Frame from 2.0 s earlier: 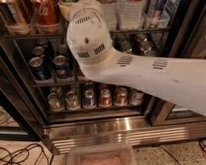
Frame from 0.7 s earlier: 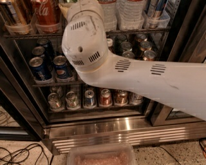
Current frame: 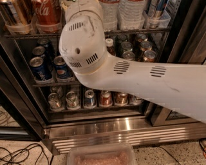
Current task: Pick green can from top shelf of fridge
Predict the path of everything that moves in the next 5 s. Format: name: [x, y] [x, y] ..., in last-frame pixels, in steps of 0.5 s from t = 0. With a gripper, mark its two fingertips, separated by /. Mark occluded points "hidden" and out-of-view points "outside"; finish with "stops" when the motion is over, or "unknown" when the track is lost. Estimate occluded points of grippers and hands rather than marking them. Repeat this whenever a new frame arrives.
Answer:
robot gripper: [61, 2]/[86, 0] [61, 2]/[86, 0] [61, 1]/[85, 0] [60, 0]/[85, 0] [59, 0]/[84, 0] [57, 0]/[83, 0] outside outside outside outside outside

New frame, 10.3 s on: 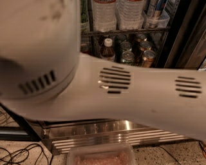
robot gripper: outside outside outside outside outside [93, 0]/[103, 0] [98, 0]/[107, 0] [97, 0]/[105, 0] [96, 0]/[105, 0] [112, 0]/[120, 0] [115, 5]/[123, 2]

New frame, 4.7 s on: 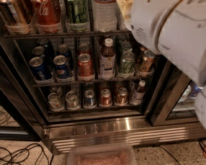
robot gripper: [117, 0]/[125, 0] [114, 7]/[122, 3] [101, 13]/[109, 8] [90, 15]/[97, 10] [89, 12]/[96, 9] [75, 13]/[82, 10] [62, 15]/[70, 12] [59, 20]/[67, 16] [60, 23]/[67, 18] [60, 25]/[77, 15] [60, 27]/[87, 12]

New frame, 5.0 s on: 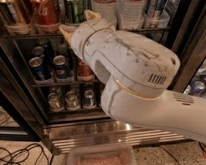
robot gripper: [60, 27]/[87, 12] [70, 19]/[81, 11] [75, 15]/[80, 9] [74, 14]/[83, 7] [73, 14]/[85, 4] [63, 20]/[91, 1] [58, 21]/[91, 0] [57, 20]/[88, 0] [57, 19]/[88, 0] [59, 18]/[89, 0] [60, 17]/[89, 0]

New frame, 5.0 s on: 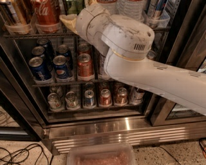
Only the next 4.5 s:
green can: [76, 12] [76, 12] [76, 11] [72, 8] [68, 6] [63, 1] [61, 0] [64, 0] [65, 0] [65, 2]
red Coca-Cola can: [46, 14] [46, 14] [46, 14] [44, 14] [42, 14] [40, 14] stops
robot gripper: [60, 17]/[89, 0] [60, 16]/[89, 0] [61, 14]/[90, 0] [56, 11]/[85, 0] [51, 8]/[80, 0] [44, 2]/[73, 0] [39, 0]/[69, 0] [42, 0]/[70, 0] outside outside

